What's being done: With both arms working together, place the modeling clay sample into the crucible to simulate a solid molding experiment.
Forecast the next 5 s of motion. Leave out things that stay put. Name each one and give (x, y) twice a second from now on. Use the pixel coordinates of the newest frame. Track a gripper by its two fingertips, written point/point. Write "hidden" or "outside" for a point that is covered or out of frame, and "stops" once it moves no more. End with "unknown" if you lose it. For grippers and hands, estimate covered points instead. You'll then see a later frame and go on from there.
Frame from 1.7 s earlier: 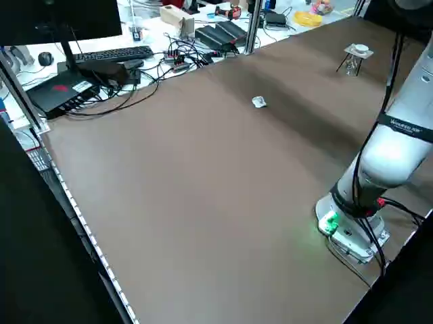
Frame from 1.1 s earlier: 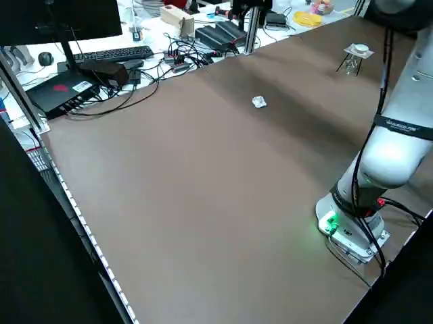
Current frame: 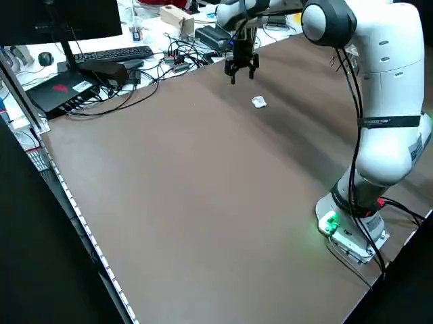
white modeling clay lump: (259, 102) (259, 102) (259, 102) (259, 102) (259, 102) (260, 102) (261, 100) (262, 94) (264, 85) (282, 68) (295, 63)
left gripper: (233, 84)/(252, 78) (246, 94)/(264, 89) (252, 98)/(268, 94) (255, 99)/(267, 96) (257, 101)/(267, 98) (259, 100)/(265, 98) (260, 99)/(263, 98) (260, 92)/(264, 91) (263, 84)/(266, 83) (280, 67)/(283, 65) (293, 61)/(296, 60)
right gripper: (365, 42)/(373, 40) (365, 46)/(371, 46) (365, 48)/(370, 48) (365, 48)/(369, 48) (365, 49)/(369, 49) (365, 45)/(368, 45) (363, 42)/(366, 42) (354, 41)/(357, 41) (344, 41)/(348, 42) (333, 48)/(336, 49) (330, 51)/(333, 53)

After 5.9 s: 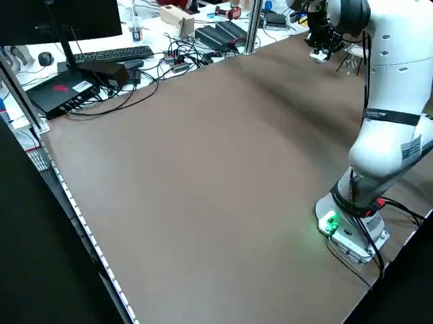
white modeling clay lump: (318, 55) (317, 55) (316, 54) (315, 54) (314, 53) (314, 52) (314, 50) (314, 49) (313, 47) (323, 39) (344, 33)
small white crucible: (321, 57) (320, 56) (318, 55) (317, 54) (315, 53) (314, 52) (313, 51) (312, 49) (312, 47) (322, 40) (344, 35)
left gripper: (316, 54)/(319, 53) (315, 54)/(318, 53) (314, 54)/(318, 53) (315, 55)/(319, 54) (317, 57)/(321, 55) (317, 58)/(324, 55) (316, 59)/(326, 54) (316, 60)/(328, 52) (319, 60)/(332, 50) (307, 49)/(321, 41) (269, 46)/(284, 39)
right gripper: (325, 58)/(328, 59) (325, 57)/(327, 58) (324, 56)/(326, 57) (322, 55)/(325, 56) (321, 54)/(324, 56) (319, 53)/(323, 55) (318, 52)/(322, 54) (318, 51)/(321, 52) (317, 49)/(321, 50) (329, 42)/(331, 43) (349, 36)/(353, 37)

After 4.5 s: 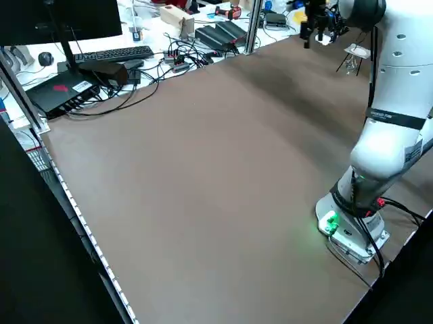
white modeling clay lump: (323, 38) (345, 33) (353, 36) (357, 41) (361, 47) stops
small white crucible: (323, 40) (345, 34) (353, 37) (358, 43) (362, 48) stops
left gripper: (306, 48)/(320, 40) (266, 46)/(282, 39) (254, 37)/(271, 32) (249, 27)/(267, 24) (245, 18)/(264, 15) (245, 18)/(264, 15) (245, 18)/(264, 15) (246, 18)/(266, 15) (251, 16)/(271, 14) (255, 14)/(275, 13) (257, 13)/(277, 12)
right gripper: (329, 41)/(332, 43) (351, 36)/(354, 37) (359, 38)/(362, 40) (363, 44)/(366, 44) (367, 49)/(370, 49) (368, 48)/(371, 48) (368, 48)/(372, 47) (368, 47)/(372, 47) outside outside outside

